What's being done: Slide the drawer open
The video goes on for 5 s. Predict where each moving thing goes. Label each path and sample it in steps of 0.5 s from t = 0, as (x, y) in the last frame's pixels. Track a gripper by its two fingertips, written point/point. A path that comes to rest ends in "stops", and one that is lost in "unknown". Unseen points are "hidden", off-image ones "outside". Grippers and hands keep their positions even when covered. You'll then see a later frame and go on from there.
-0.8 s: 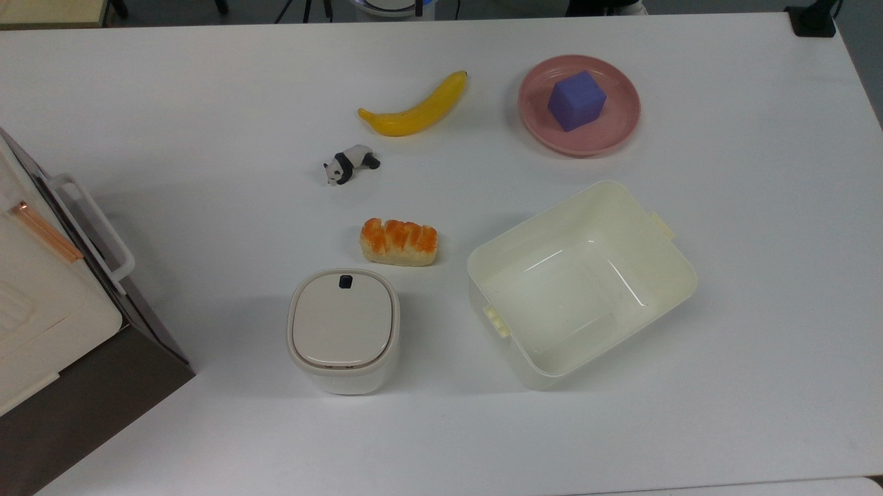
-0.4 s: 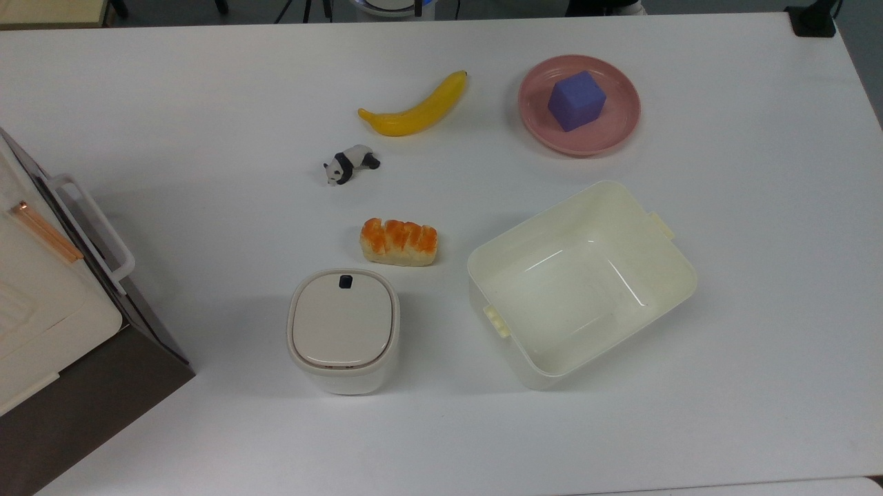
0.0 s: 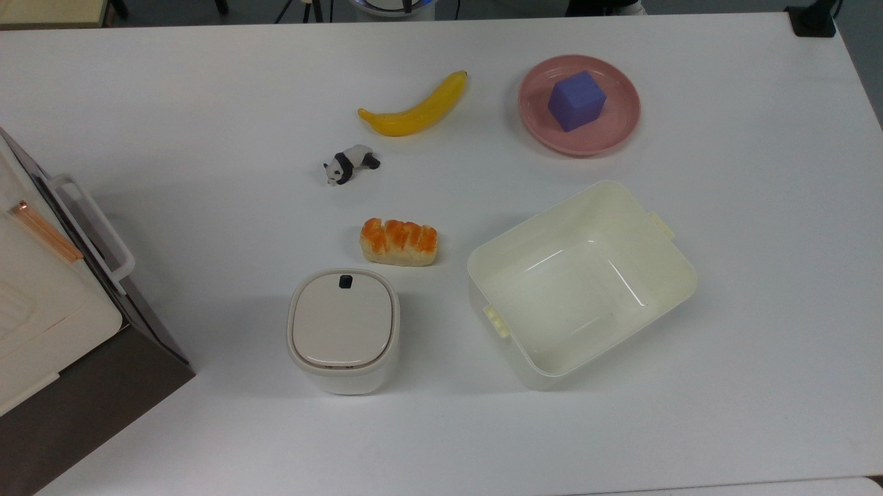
wooden drawer with white handle: (30, 262) (30, 262) (30, 262) (30, 262) (30, 262) (30, 262) (30, 262) (30, 262) (30, 262) (43, 256) (71, 244)
gripper: (322, 15)/(402, 8) (276, 54)/(348, 27) (213, 143)/(283, 114) (141, 202)/(207, 181) (101, 221)/(158, 205) (106, 227)/(148, 214) (85, 218)/(125, 207) (93, 221)/(115, 215) (98, 223)/(108, 221) (103, 220)/(113, 217) (143, 201)/(153, 199)

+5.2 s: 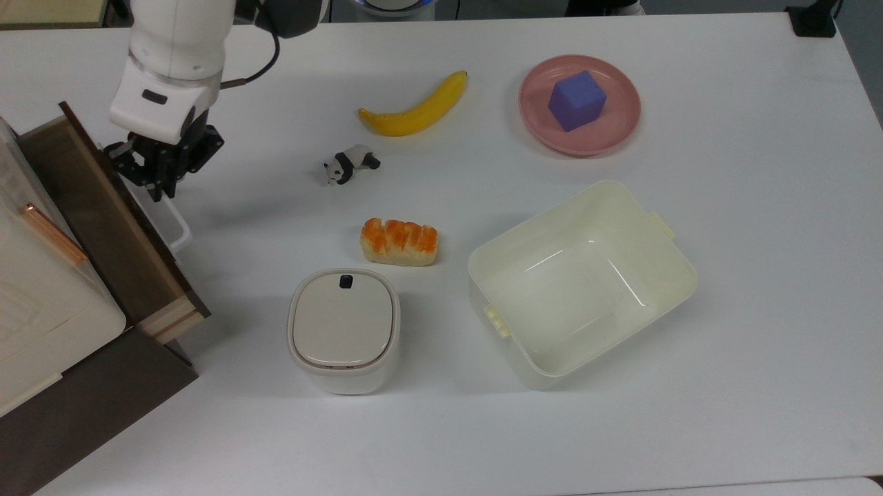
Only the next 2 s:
wooden drawer with white handle: (87, 237) (120, 224) stops
gripper: (156, 198)/(165, 196) (193, 188)/(205, 185) (230, 166)/(284, 150) (324, 125)/(395, 120) (322, 36)/(399, 37)

